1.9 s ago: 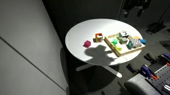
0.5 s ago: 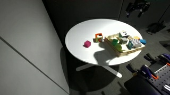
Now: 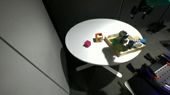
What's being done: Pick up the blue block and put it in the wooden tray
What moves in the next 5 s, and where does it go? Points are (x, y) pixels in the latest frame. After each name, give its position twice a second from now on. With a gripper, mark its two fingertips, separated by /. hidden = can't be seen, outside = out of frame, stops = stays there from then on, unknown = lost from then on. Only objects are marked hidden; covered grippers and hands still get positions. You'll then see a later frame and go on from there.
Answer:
gripper: (142, 20)/(132, 20) (145, 23)/(135, 24) (145, 24)/(135, 24) (145, 28)/(135, 28) (147, 33)/(137, 34) (150, 35)/(140, 36) (149, 37)/(140, 37) (150, 38)/(140, 38) (149, 39)/(139, 39) (146, 40)/(137, 39) (146, 40)/(137, 39)

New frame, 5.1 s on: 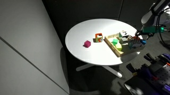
blue block: (143, 42) (143, 42) (143, 42) (143, 42) (144, 42) (145, 42) (144, 40) (141, 36) (135, 34) (130, 35) (126, 37)
gripper: (146, 40)/(137, 39) (148, 40)/(138, 40) (149, 41)/(139, 41) (149, 41)/(139, 41) (150, 42)/(139, 42) (147, 43)/(141, 42) (147, 40)/(141, 40) (146, 36)/(140, 36) (139, 33)/(133, 33) (131, 32)/(126, 32) (133, 32)/(124, 31)

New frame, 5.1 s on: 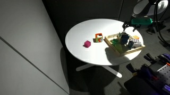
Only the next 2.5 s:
gripper: (133, 32)/(124, 31) (137, 33)/(128, 33) (143, 31)/(133, 32) (145, 25)/(136, 28) (148, 21)/(139, 23) (151, 19)/(142, 22)

